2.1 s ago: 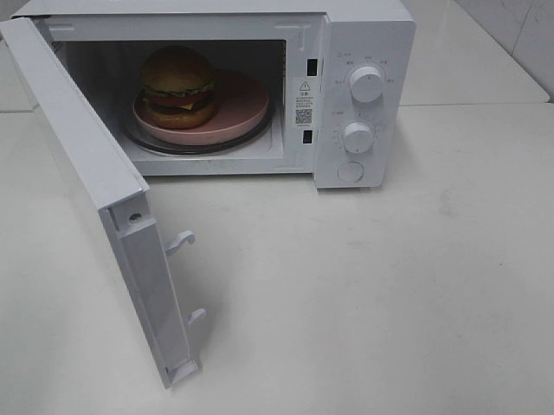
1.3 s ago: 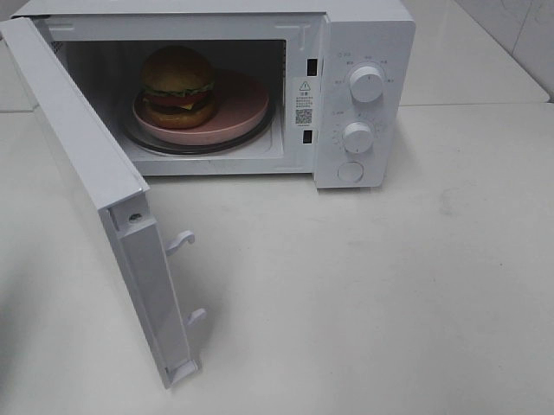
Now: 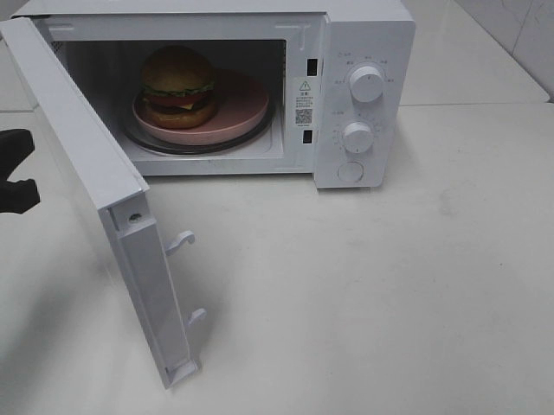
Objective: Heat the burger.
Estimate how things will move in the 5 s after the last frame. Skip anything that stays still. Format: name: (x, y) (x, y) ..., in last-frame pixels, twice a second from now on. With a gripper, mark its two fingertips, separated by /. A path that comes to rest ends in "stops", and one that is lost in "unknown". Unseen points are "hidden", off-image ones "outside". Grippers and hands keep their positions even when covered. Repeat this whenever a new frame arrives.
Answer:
white microwave door: (97, 188) (145, 158) (173, 128) (179, 112) stops
left gripper: (26, 135)/(31, 142) (99, 124)/(106, 131) (159, 95)/(167, 99) (202, 79)/(211, 80) (221, 81)/(230, 83) (218, 99)/(227, 101) (257, 207)/(266, 212) outside outside outside outside

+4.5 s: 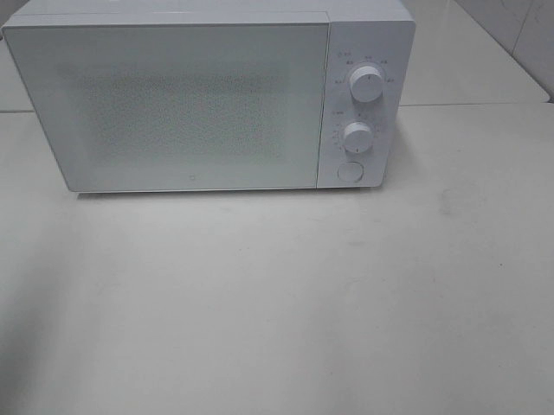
right gripper: outside outside outside outside outside outside outside outside (540, 71)/(546, 62) (508, 72)/(516, 63) (463, 91)/(471, 83)

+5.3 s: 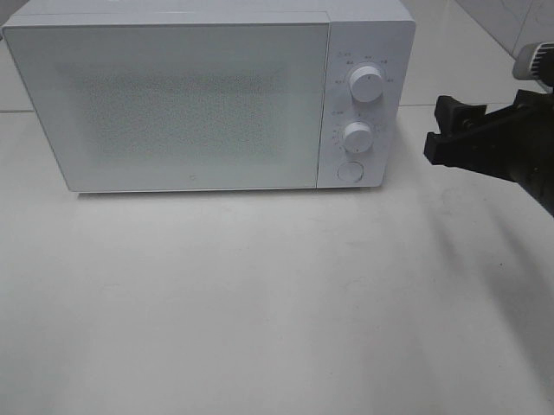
right gripper: (438, 109)/(447, 102) (393, 135)/(406, 131) (350, 137)/(387, 140) (335, 135)/(389, 135) (334, 135)/(384, 136) (335, 135)/(380, 137) (341, 135)/(374, 139) (344, 134)/(372, 141) (347, 129)/(370, 145) (354, 125)/(363, 150) (360, 124)/(355, 151)

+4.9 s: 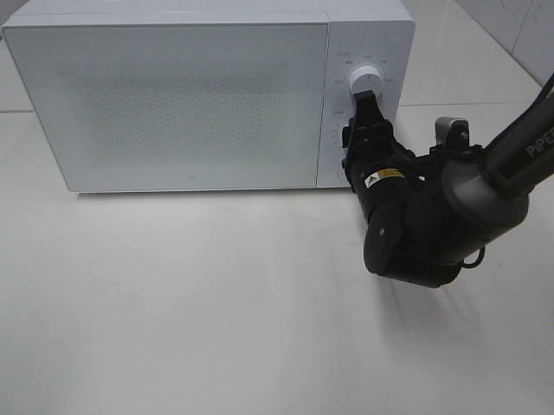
right gripper: (359, 124)/(356, 151) (363, 124)/(353, 151) (364, 124)/(351, 151) (364, 124)/(351, 151) (368, 116)/(352, 158) (361, 115)/(356, 172) (349, 159)/(361, 196) (347, 238)/(361, 232) (400, 276)/(411, 261) outside outside

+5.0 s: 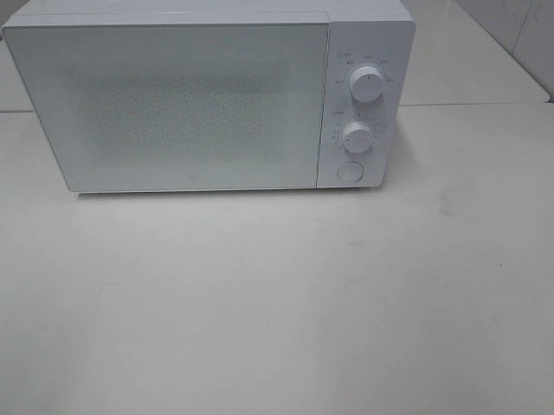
right gripper: outside outside outside outside outside outside (532, 102)/(537, 92) (491, 120)/(497, 111) (450, 139)/(456, 131) (402, 177)/(409, 171) (356, 179)/(364, 176)

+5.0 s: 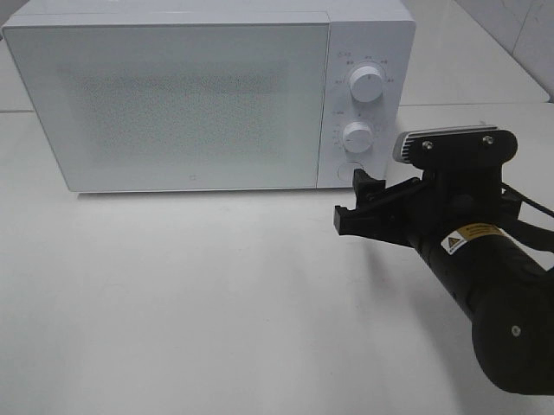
white microwave door: (180, 108) (180, 108) (180, 108) (180, 108) (180, 108) (180, 108) (180, 108) (180, 108) (180, 108) (177, 115) (166, 141)
right gripper: (356, 179)/(364, 176) (360, 167)/(367, 164) (368, 169)/(373, 173) (375, 186)/(376, 193) (363, 196)/(363, 204) (357, 190)/(357, 198) (354, 180)/(354, 187) (351, 172)/(351, 179) (350, 170)/(350, 177) stops

